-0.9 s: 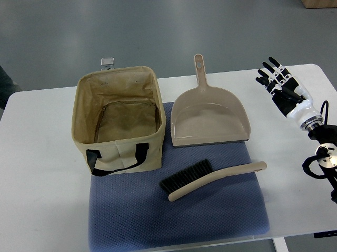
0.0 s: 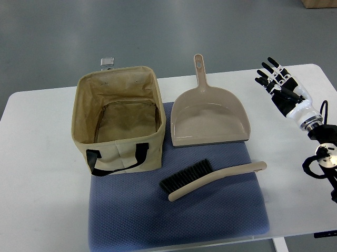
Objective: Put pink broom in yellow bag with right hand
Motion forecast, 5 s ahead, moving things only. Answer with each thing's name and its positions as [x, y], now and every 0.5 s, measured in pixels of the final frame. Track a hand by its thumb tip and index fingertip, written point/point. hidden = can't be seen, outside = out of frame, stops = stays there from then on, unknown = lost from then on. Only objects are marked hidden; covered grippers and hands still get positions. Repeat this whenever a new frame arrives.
pink hand broom with black bristles: [206, 177] [206, 177] [206, 177] [206, 177] [206, 177] [206, 177] [206, 177] [206, 178] [206, 179] [206, 180] [219, 143]
black and white robot hand: [274, 91]/[255, 79] [274, 90]/[255, 79] [274, 88]/[255, 76] [253, 94]/[244, 81] [236, 133]/[221, 101] [239, 162]/[216, 125] [242, 175]/[215, 140] [240, 178]/[217, 150] [237, 177]/[220, 158] [234, 177]/[223, 166] [248, 133]/[239, 126]

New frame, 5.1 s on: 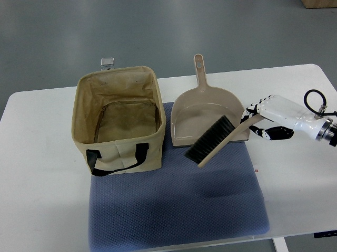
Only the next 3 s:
pink hand broom with black bristles: [221, 139] [222, 50] [145, 67] [135, 94] [127, 109] [125, 111] [125, 111]
black and white robot hand: [250, 128]/[241, 121] [256, 37]/[246, 31] [179, 47]/[168, 41] [178, 68]/[152, 33] [212, 56]/[204, 13] [264, 53]/[257, 31] [279, 77]/[259, 66]

